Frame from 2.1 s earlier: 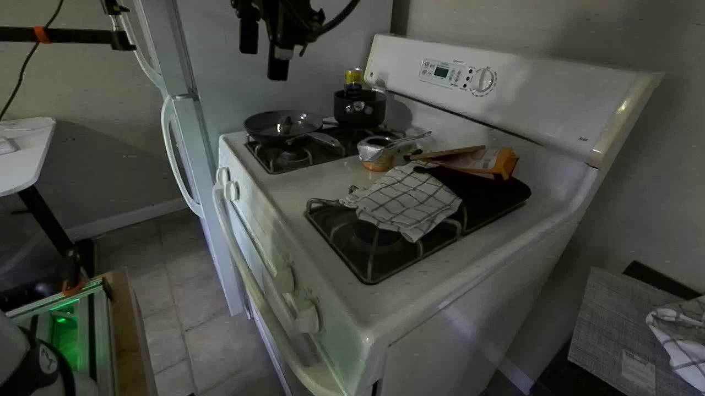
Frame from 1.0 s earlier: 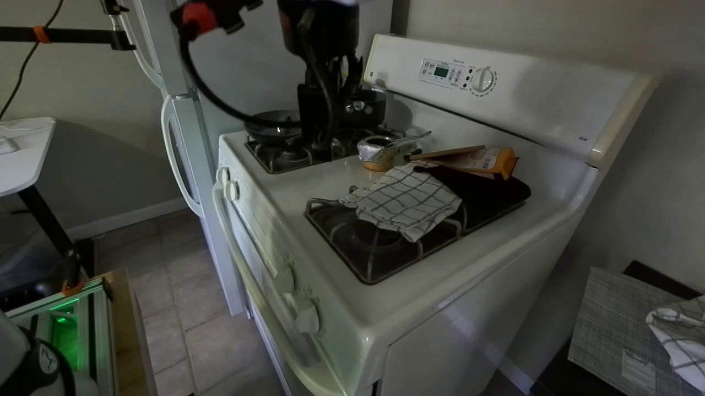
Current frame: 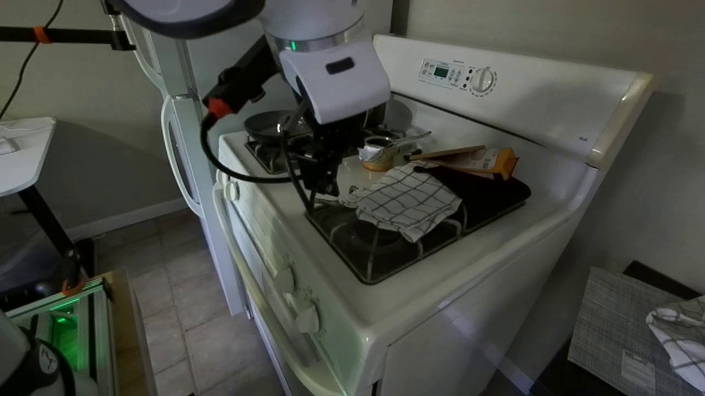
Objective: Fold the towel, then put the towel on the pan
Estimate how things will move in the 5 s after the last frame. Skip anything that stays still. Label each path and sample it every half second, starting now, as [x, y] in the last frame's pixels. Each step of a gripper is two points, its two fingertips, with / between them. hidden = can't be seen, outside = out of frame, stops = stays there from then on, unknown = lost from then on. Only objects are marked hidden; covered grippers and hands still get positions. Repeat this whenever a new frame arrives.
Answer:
white checkered towel: [403, 200] [403, 200] [403, 200] [403, 200] [403, 200] [403, 200] [403, 200] [399, 199] [394, 197] stops
metal burner grate: [381, 229] [381, 229] [381, 229] [381, 229] [381, 229] [381, 229] [381, 229] [376, 227] [368, 225] stops
black cloth: [474, 192] [474, 192] [474, 192] [474, 192] [474, 192] [474, 192] [474, 192] [470, 193] [465, 195] [461, 196] [460, 196]
orange and white packet: [477, 163] [477, 163] [477, 163] [477, 163] [477, 163] [477, 163] [477, 163] [473, 164] [468, 166] [463, 167] [461, 168]
gripper: [333, 193]/[356, 149] [329, 219]/[346, 175] [333, 227]/[350, 181] [351, 216]/[361, 168] [357, 221]/[367, 175] [366, 227]/[374, 185] [371, 223]/[375, 201] [371, 223]/[374, 210] [371, 219]/[372, 211] [351, 215]/[353, 206] [350, 218]/[352, 209]

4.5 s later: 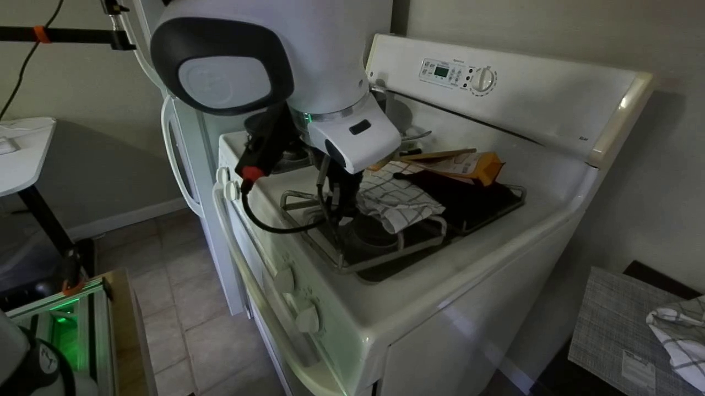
white checkered towel: [388, 196] [390, 201] [393, 207] [396, 208] [394, 207] [394, 207] [393, 205] [391, 197] [379, 192] [355, 191] [350, 154]
metal burner grate: [360, 222] [365, 226] [370, 230] [374, 230] [374, 230] [374, 229] [368, 232] stops
black cloth: [460, 196] [460, 196] [459, 196] [459, 196] [459, 196] [459, 196] [459, 196] [458, 197] [452, 201] [443, 206] [443, 208]
orange and white packet: [463, 167] [461, 168] [460, 168] [459, 168] [459, 168] [459, 168] [459, 168] [457, 169] [451, 173] [443, 177] [443, 177]
gripper: [350, 215]/[352, 207] [351, 218]/[352, 209] [361, 222]/[362, 213] [365, 222]/[366, 214] [364, 224]/[365, 215] [367, 219]/[368, 212] [359, 222]/[361, 213] [368, 205]/[368, 202] [340, 188]/[342, 185] [311, 187]/[313, 183] [318, 134]/[320, 130]

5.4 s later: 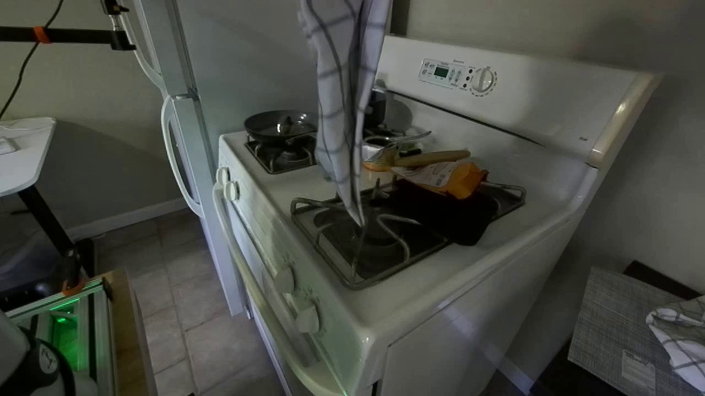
white checkered towel: [345, 86] [414, 36] [394, 69] [399, 95] [410, 82] [405, 83] [385, 128] [382, 165] [384, 190] [371, 184] [370, 187]
gripper: outside outside outside [385, 49]/[385, 46] [410, 32]/[409, 29] [400, 25]/[399, 23] [375, 97]/[374, 94] [360, 152]/[359, 149] [386, 181]/[385, 178] [358, 161]/[357, 159] [347, 160]/[347, 158]

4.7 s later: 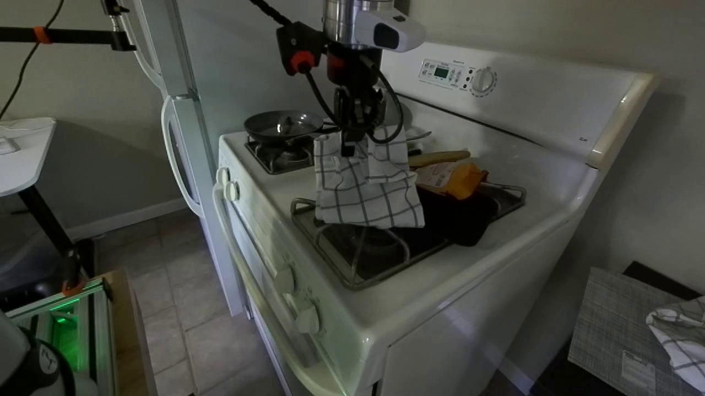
white checkered towel: [367, 183] [371, 189] [373, 196] [374, 201] stops
gripper: [348, 156]/[347, 154] [349, 164]/[348, 162] [361, 183]/[359, 173] [380, 152]/[374, 126] [358, 125]/[359, 91] [345, 138]/[350, 91] [334, 188]/[337, 137] [355, 232]/[350, 180] [370, 233]/[362, 192] [368, 236]/[361, 201] [375, 237]/[368, 209]

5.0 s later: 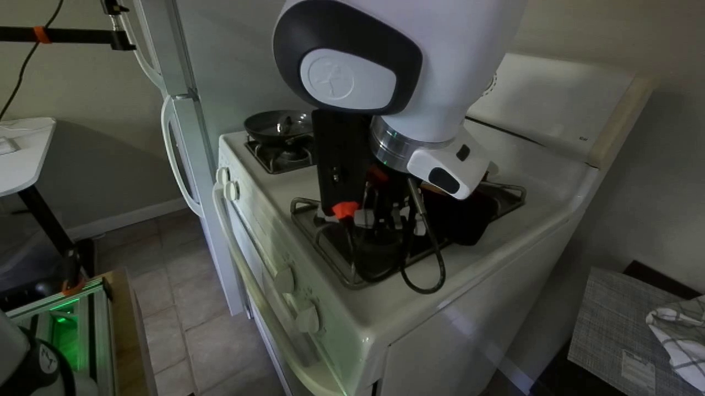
white checkered towel: [374, 204] [368, 188] [358, 147] [325, 68] [279, 60] [273, 69] [265, 82] [264, 97] [268, 112] [271, 119] [273, 117]
gripper: [375, 237]/[368, 209] [377, 222]/[376, 218] [363, 136]/[362, 132] [329, 16]/[326, 13] [275, 37]/[272, 34] [278, 37]/[275, 34] [271, 64]/[269, 61] [271, 76]/[269, 74] [284, 102]/[282, 100] [288, 118]/[276, 106] [289, 127]/[271, 116]

